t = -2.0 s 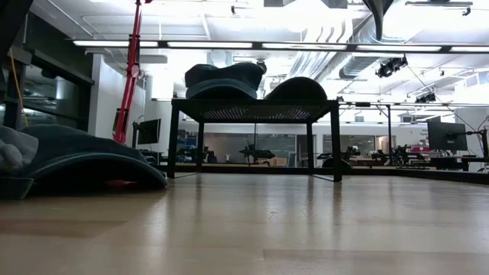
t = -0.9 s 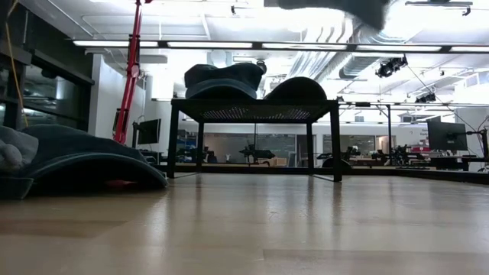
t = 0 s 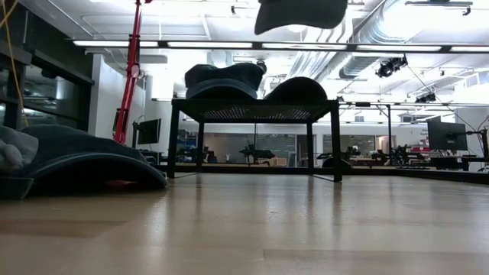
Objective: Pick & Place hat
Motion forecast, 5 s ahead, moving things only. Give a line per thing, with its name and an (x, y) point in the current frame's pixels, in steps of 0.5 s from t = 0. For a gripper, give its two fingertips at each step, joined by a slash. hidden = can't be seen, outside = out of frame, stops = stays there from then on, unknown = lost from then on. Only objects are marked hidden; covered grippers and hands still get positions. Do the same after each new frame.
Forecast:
gray baseball cap: (301, 2) (295, 21) (293, 28) (296, 34) (295, 41) (293, 47) (289, 52) (287, 61) (285, 66) (285, 69) (284, 71)
robot's right gripper: outside outside outside outside (297, 5)/(295, 7) (292, 11)/(291, 12) (285, 22)/(284, 23) (280, 38)/(279, 39) (278, 57)/(278, 57) (276, 72)/(275, 72) (275, 79)/(275, 80)

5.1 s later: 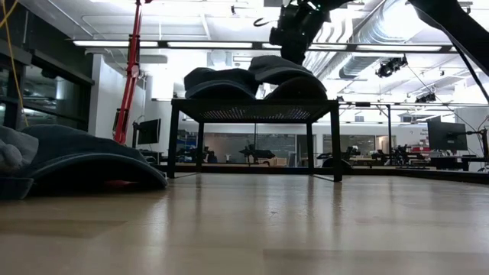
dark blue baseball cap: (81, 158) (81, 158) (81, 158) (81, 158) (81, 158) (81, 158) (81, 158) (81, 158) (79, 161) (87, 149) (102, 128)
robot's left gripper: outside outside outside (161, 29)/(166, 21) (100, 82)/(108, 81) (73, 103)/(85, 101) (61, 132)/(80, 131) (55, 156)/(74, 153) (48, 171)/(58, 170) (73, 156)/(74, 156) (105, 76)/(105, 75)
robot's right gripper: (276, 80)/(276, 81) (280, 67)/(282, 70) outside outside outside outside outside outside outside stops

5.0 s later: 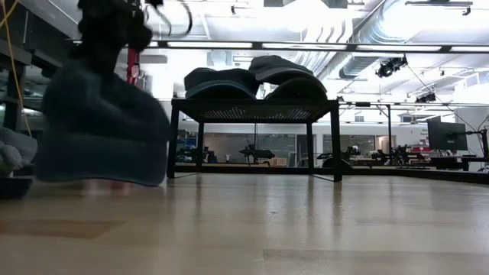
dark blue baseball cap: (102, 128) (133, 51) (184, 9) (180, 1) (204, 7) (212, 15) (215, 31) (218, 45) (220, 53) (223, 62) (224, 68)
robot's left gripper: (105, 76)/(105, 75) outside outside outside outside outside outside outside (218, 12)/(218, 12) (225, 26)/(224, 26) (226, 56)/(226, 56)

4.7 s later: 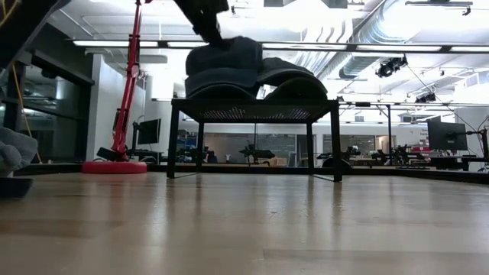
gray baseball cap: (9, 160) (9, 160) (9, 160) (9, 160) (9, 160) (9, 160) (9, 160) (9, 160) (11, 170) (13, 170) (28, 117)
robot's left gripper: (226, 38)/(226, 38) (226, 57)/(226, 57) (224, 51)/(224, 48) (212, 10)/(214, 5) outside outside outside outside outside outside outside

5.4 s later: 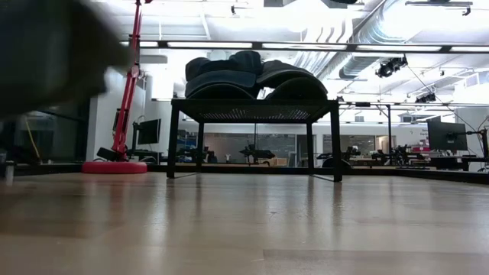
gray baseball cap: (44, 52) (93, 3) (138, 2) (158, 2) (177, 3) (230, 3) (283, 1) (310, 0) (307, 7) (304, 22) (298, 21)
robot's left gripper: (3, 56)/(1, 54) outside outside outside outside outside outside outside outside outside outside

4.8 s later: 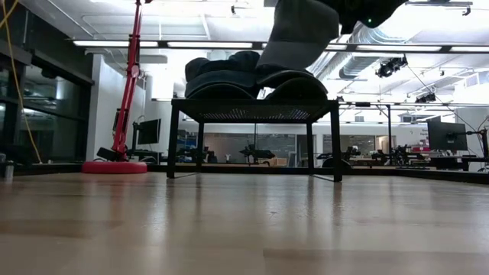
gray baseball cap: (300, 32) (296, 0) hidden hidden hidden hidden hidden hidden hidden (244, 6) (244, 6)

